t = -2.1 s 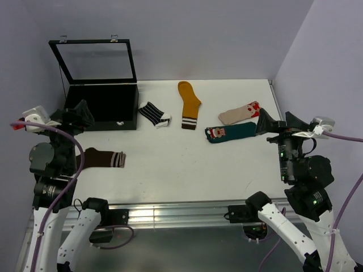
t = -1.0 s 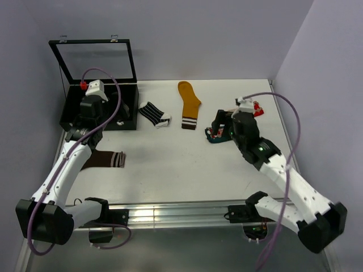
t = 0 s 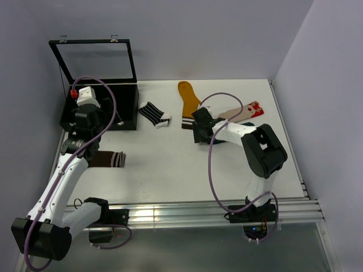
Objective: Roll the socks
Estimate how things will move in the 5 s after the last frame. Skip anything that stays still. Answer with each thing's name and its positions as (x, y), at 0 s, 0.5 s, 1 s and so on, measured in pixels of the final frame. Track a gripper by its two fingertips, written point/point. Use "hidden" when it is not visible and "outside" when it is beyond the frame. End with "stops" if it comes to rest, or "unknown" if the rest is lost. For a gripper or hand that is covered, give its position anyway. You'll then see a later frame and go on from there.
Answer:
dark green reindeer sock: (226, 133) (212, 141) (205, 146) (205, 146) (202, 146) (200, 147) (196, 146) stops
robot's left gripper: (95, 118)/(115, 111) (96, 119)/(116, 112) (97, 120)/(116, 113) (97, 120)/(117, 113) (97, 120)/(117, 113) (109, 122)/(127, 115) (138, 147)/(155, 141) (143, 152)/(158, 144) (151, 158)/(160, 154) (160, 156)/(168, 153) (166, 153)/(170, 152)
robot's right gripper: (199, 140)/(211, 139) (182, 158)/(192, 154) (182, 162)/(192, 156) (181, 166)/(190, 159) (180, 164)/(184, 161) (176, 163)/(177, 162) (171, 159)/(172, 158) stops

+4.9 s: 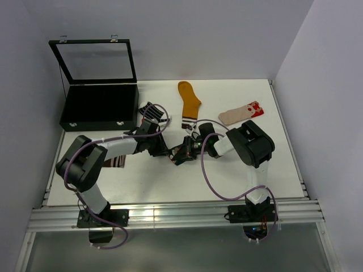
dark green reindeer sock: (194, 147) (195, 146) (195, 145) (195, 144) (195, 144) (195, 144) (195, 144) (195, 144) (195, 145) (198, 147) (202, 149)
robot's left gripper: (166, 154)/(170, 152) (169, 151)/(171, 151) (170, 151)/(171, 151) (170, 151)/(171, 151) (170, 151)/(171, 151) (170, 151)/(171, 151) (170, 151)/(171, 151) (169, 151)/(171, 151) (165, 150)/(170, 149) (157, 146)/(167, 141) (165, 151)/(174, 145)
robot's right gripper: (173, 159)/(174, 159) (174, 156)/(176, 157) (179, 153)/(181, 152) (179, 155)/(181, 154) (180, 154)/(183, 153) (172, 158)/(176, 154) (175, 159)/(179, 156) (175, 158)/(180, 155) (178, 156)/(178, 156) (182, 157)/(182, 157) (189, 160)/(189, 160)

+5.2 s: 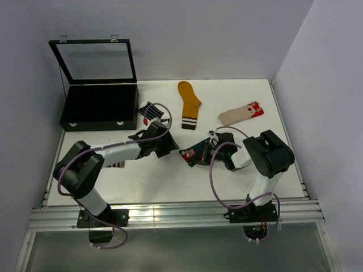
robot's left gripper: (170, 152)/(179, 147) (177, 152)/(183, 149) (183, 151)/(184, 151) (183, 152)/(184, 152) (179, 150)/(180, 150) (178, 149)/(179, 149) (178, 149)/(179, 149) (177, 149)/(178, 148) (167, 147)/(178, 141) (173, 149)/(184, 144) (180, 152)/(187, 148)
robot's right gripper: (189, 160)/(189, 160) (190, 161)/(190, 161) (190, 161)/(190, 161) (197, 153)/(201, 155) (202, 147)/(206, 148) (184, 154)/(191, 151) (180, 160)/(187, 156) (184, 158)/(184, 158) (187, 158)/(187, 158) (191, 159)/(191, 159) (192, 159)/(192, 159)

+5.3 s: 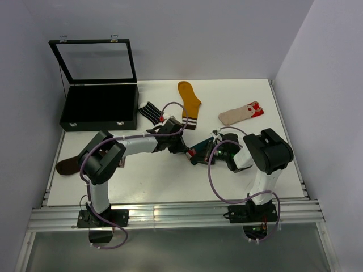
dark green reindeer sock: (206, 150) (206, 148) (203, 144) (196, 139) (198, 142) stops
robot's left gripper: (185, 150)/(188, 149) (188, 150)/(190, 149) (186, 149)/(188, 149) (179, 144)/(180, 144) (177, 143)/(179, 143) (178, 144)/(180, 144) (178, 144)/(181, 144) (169, 146)/(182, 143) (175, 146)/(187, 141) (179, 144)/(187, 140) (184, 141)/(184, 141)
robot's right gripper: (192, 159)/(192, 159) (200, 150)/(204, 152) (202, 142)/(206, 143) (195, 140)/(200, 141) (189, 148)/(197, 146) (182, 152)/(190, 149) (186, 152)/(186, 152) (191, 152)/(191, 152) stops

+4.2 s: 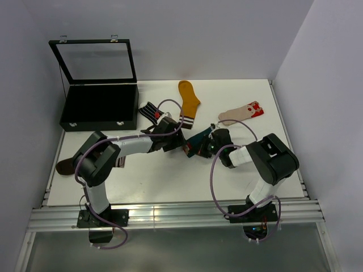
dark green reindeer sock: (200, 142) (200, 141) (199, 141) (197, 140) (195, 140) (194, 140) (194, 141) (194, 141) (192, 142) (191, 144) (189, 144)
robot's left gripper: (176, 147)/(187, 142) (179, 143)/(186, 140) (184, 142)/(184, 142) (179, 141)/(179, 141) (177, 142)/(177, 142) (176, 143)/(176, 143) (176, 143)/(176, 143) (175, 142)/(176, 142) (164, 141)/(179, 135) (164, 148)/(179, 142) (168, 149)/(178, 144)
robot's right gripper: (191, 151)/(191, 151) (191, 151)/(191, 151) (191, 150)/(194, 151) (198, 138)/(207, 137) (194, 145)/(207, 142) (176, 156)/(187, 149) (175, 156)/(184, 150) (180, 151)/(180, 151) (182, 152)/(182, 152) stops

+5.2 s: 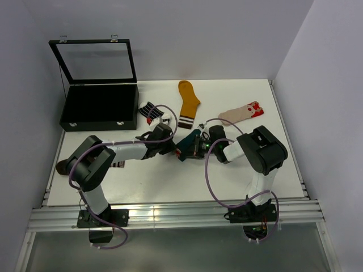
robot's left gripper: (172, 148)/(176, 146) (176, 146)/(176, 146) (175, 146)/(175, 146) (175, 146)/(175, 146) (174, 146)/(174, 146) (174, 146)/(174, 146) (172, 146)/(174, 145) (164, 147)/(177, 143) (166, 146)/(178, 141) (170, 145)/(178, 141) (174, 144)/(176, 143)
robot's right gripper: (181, 154)/(181, 154) (183, 146)/(190, 146) (189, 141)/(206, 138) (189, 147)/(207, 144) (179, 154)/(194, 147) (172, 159)/(184, 151) (178, 155)/(179, 154) (182, 152)/(183, 152) (182, 153)/(183, 153) (182, 152)/(183, 153) (182, 147)/(188, 149)

